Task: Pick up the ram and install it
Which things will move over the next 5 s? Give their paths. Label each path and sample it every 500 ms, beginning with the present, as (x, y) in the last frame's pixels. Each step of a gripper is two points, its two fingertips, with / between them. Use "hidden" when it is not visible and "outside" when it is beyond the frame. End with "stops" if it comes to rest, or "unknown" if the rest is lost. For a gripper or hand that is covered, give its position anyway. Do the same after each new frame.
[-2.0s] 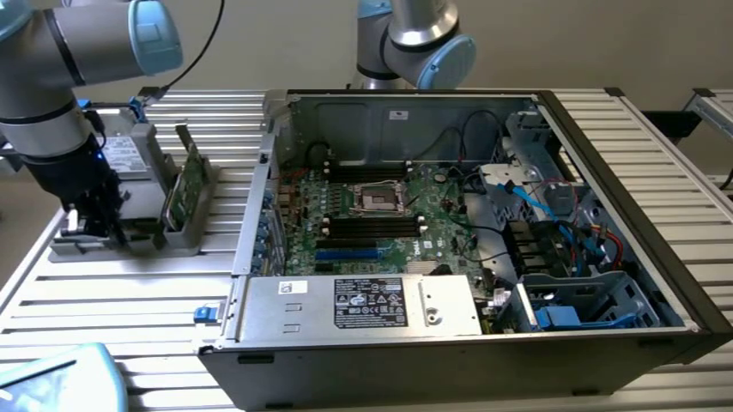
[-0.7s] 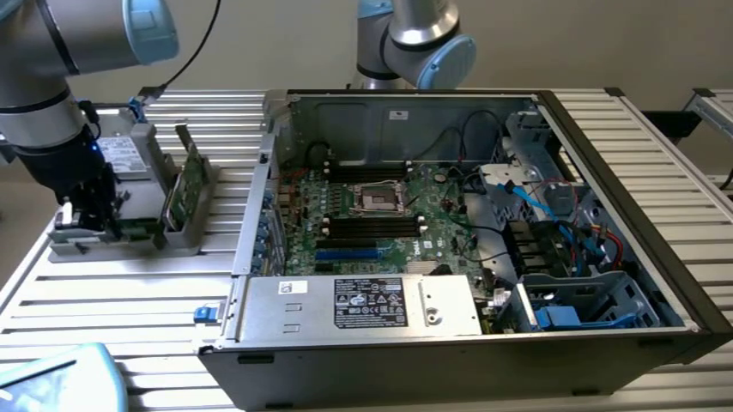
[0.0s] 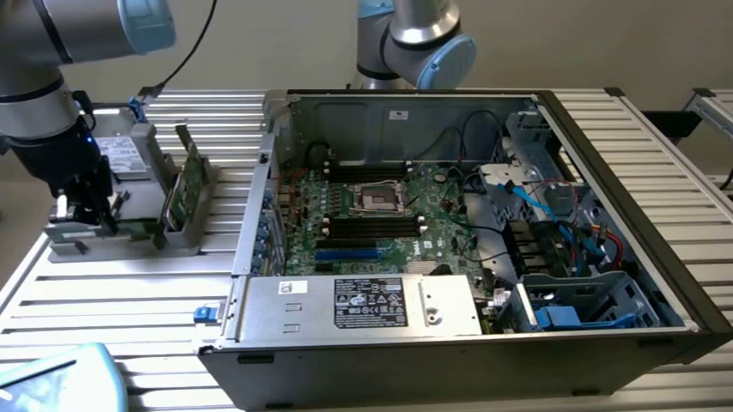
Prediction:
green RAM stick: (96, 229) (90, 224) (85, 218) (81, 209) (77, 201) (77, 196) (81, 191) (84, 190) (91, 190) (108, 185) (124, 178)
gripper: (108, 229)/(107, 231) (103, 221)/(102, 224) (100, 216)/(99, 219) (96, 210)/(95, 212) (90, 199)/(89, 201) (96, 192)/(95, 195) (102, 186)/(101, 188) (102, 187)/(101, 189) (108, 188)/(107, 191) (123, 184)/(123, 187) (140, 177)/(139, 179)

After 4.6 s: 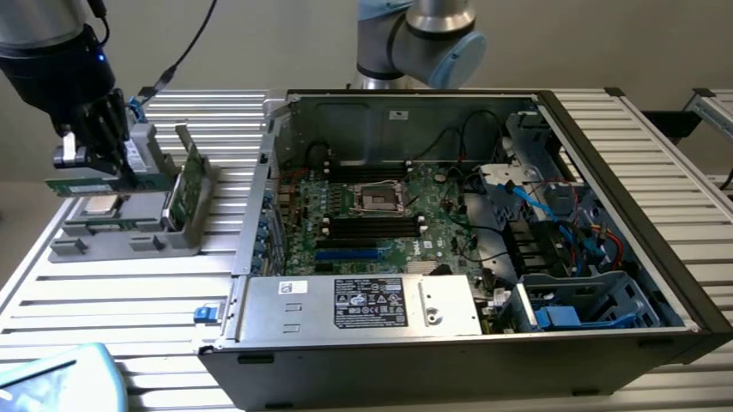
green RAM stick: (111, 184) (127, 176) (140, 168) (153, 160) (168, 152) (186, 149) (203, 147) (217, 147) (228, 147) (239, 147) (254, 147)
gripper: (127, 183)/(126, 185) (143, 175)/(142, 178) (158, 167)/(157, 170) (172, 158)/(171, 160) (188, 150)/(187, 153) (206, 146)/(205, 148) (226, 144)/(225, 146) (241, 144)/(241, 147) (249, 144)/(249, 146) (260, 144)/(260, 147) (274, 144)/(274, 147)

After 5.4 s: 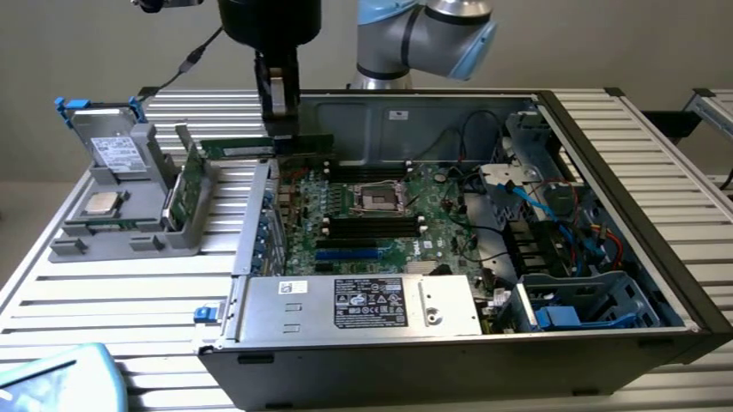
green RAM stick: (267, 148) (284, 149) (300, 150) (317, 151) (331, 152) (340, 156) (348, 160) (350, 166) (357, 171) (375, 174) (390, 177)
gripper: (287, 145)/(287, 148) (303, 146)/(304, 149) (319, 147)/(320, 150) (336, 149)/(336, 152) (350, 149)/(351, 152) (360, 154)/(361, 157) (366, 159)/(367, 162) (368, 165)/(368, 168) (373, 170)/(373, 172) (393, 174)/(394, 177) (407, 177)/(408, 180)

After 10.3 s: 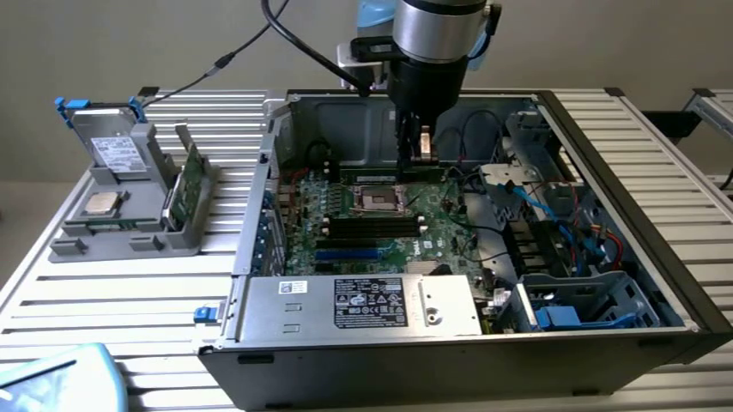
green RAM stick: (392, 176) (387, 180) (383, 184) (378, 187) (374, 191) (374, 193) (376, 195) (378, 197) (379, 200) (378, 204) (377, 207)
gripper: (404, 175)/(405, 177) (404, 176)/(405, 178) (399, 181)/(400, 183) (385, 186)/(386, 188) (384, 190)/(384, 192) (387, 192)/(387, 195) (393, 195)/(393, 197) (392, 197)/(392, 199) (390, 198)/(390, 200) (389, 201)/(389, 203) (388, 206)/(389, 208)

